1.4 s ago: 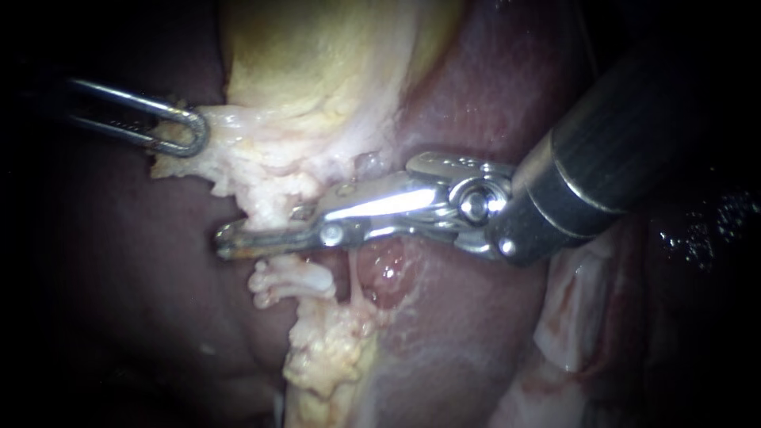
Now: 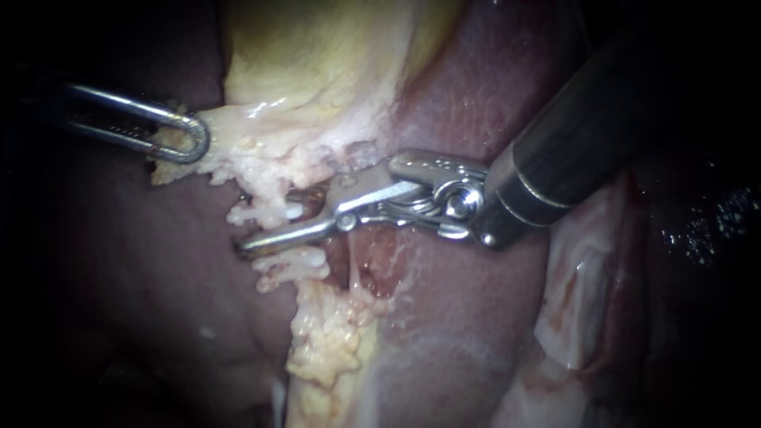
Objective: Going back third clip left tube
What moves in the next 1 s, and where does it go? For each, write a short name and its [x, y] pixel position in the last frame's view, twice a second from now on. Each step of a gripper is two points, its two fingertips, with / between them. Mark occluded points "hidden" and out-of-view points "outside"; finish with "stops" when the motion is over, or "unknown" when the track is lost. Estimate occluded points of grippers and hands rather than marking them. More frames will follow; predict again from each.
right gripper: [243, 199]/[238, 250] [291, 201]/[289, 259] [400, 206]/[401, 276]

